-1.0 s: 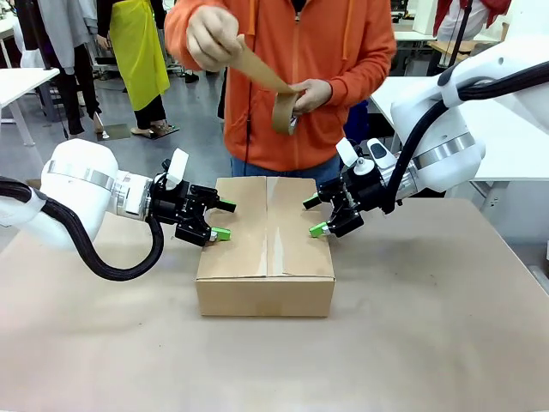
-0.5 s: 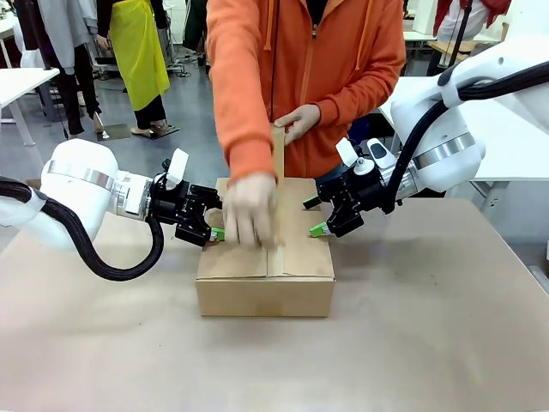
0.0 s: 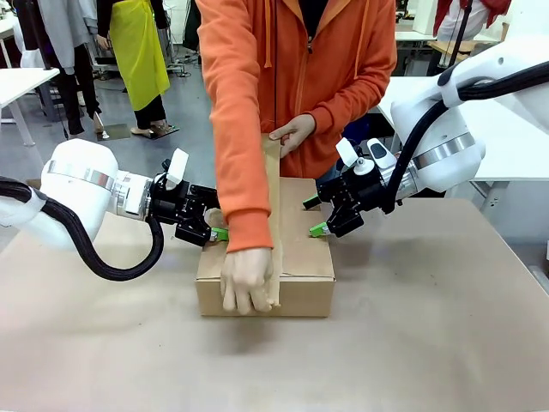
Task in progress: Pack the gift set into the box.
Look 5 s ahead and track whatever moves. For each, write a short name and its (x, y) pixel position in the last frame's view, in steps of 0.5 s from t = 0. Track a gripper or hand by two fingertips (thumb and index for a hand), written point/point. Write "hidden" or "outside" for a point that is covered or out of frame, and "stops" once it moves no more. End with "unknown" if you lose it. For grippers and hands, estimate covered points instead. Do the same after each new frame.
brown packing tape strip: (270, 220) (269, 224) (268, 227) (267, 230) (267, 233) (267, 237) (267, 241) stops
hand on the left: (272, 296)/(267, 311) (280, 300)/(267, 315) (301, 284)/(276, 312) (305, 249)/(279, 290) (301, 213)/(278, 255) (294, 181)/(277, 216) (280, 161)/(273, 190) (254, 178)/(247, 201) (229, 195)/(221, 211) (208, 209)/(201, 220) outside
hand on the right: (269, 136)/(278, 157) (268, 140)/(278, 161) (268, 142)/(277, 162) (268, 147)/(277, 167) (268, 153)/(277, 171) (270, 156)/(278, 174) (276, 157)/(279, 176) (287, 166)/(291, 183) (298, 174)/(303, 190) (307, 182)/(313, 196) (313, 184)/(319, 198)
robot's left gripper: (231, 238)/(236, 209) (231, 238)/(236, 209) (231, 238)/(236, 209) (231, 238)/(236, 209) (231, 238)/(236, 209) (231, 238)/(236, 209) (231, 238)/(236, 209) (231, 238)/(236, 209) (231, 238)/(236, 209) (231, 238)/(236, 209) (144, 196)/(152, 162)
robot's right gripper: (305, 208)/(310, 233) (305, 208)/(310, 233) (305, 208)/(310, 233) (305, 208)/(310, 233) (305, 208)/(310, 233) (305, 208)/(310, 233) (305, 208)/(310, 233) (305, 208)/(310, 233) (305, 208)/(310, 233) (305, 208)/(310, 233) (361, 165)/(368, 190)

